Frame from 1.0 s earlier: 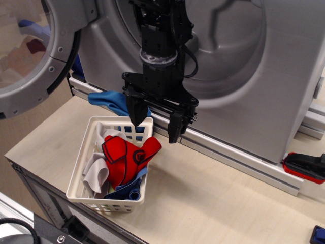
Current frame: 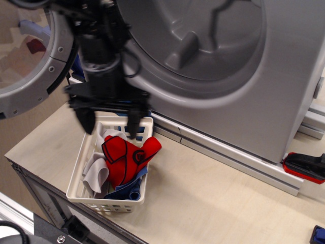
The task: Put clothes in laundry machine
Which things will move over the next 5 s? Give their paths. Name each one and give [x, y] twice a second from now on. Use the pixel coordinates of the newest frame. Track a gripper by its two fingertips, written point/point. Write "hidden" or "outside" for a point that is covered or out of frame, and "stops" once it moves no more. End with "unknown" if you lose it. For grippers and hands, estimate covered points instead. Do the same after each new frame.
red garment with black trim: [127, 158] [127, 158] [129, 162] [128, 162] [127, 163] [125, 145] [131, 111] [155, 86] [183, 68] [196, 57] [198, 63]
light grey cloth: [102, 160] [102, 160] [102, 164] [104, 162] [107, 161] [118, 128] [137, 85] [164, 59] [189, 43] [201, 34] [202, 40]
white plastic laundry basket: [112, 163] [112, 163] [112, 163] [112, 162] [113, 162] [118, 158] stops
green garment with black trim: hidden hidden hidden hidden [114, 180] [117, 162] [118, 159] [119, 166] stops
small green cloth: hidden hidden hidden hidden hidden [142, 127] [154, 103] [178, 81] [205, 65] [214, 53] [217, 58]
red patterned garment: hidden hidden hidden hidden [135, 166] [136, 160] [131, 158] [128, 161] stops
black robot gripper: [89, 134]/[133, 138] [87, 151]/[129, 143] [87, 173]/[129, 161] [97, 169]/[127, 162] [106, 164]/[126, 162] [115, 136]/[129, 138] [124, 98]/[136, 103] [149, 73]/[159, 79] [178, 54]/[187, 60] [189, 42]/[200, 48] [185, 39]/[205, 46]

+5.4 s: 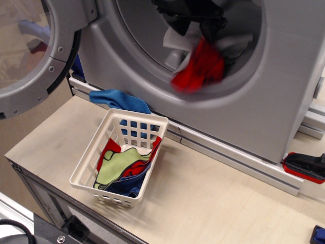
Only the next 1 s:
red garment with black trim: [199, 68] [197, 80] [196, 83]
light grey cloth: [203, 45] [204, 52] [205, 52]
black robot gripper: [181, 36]/[210, 44] [162, 53]/[196, 64] [141, 74]/[175, 88]

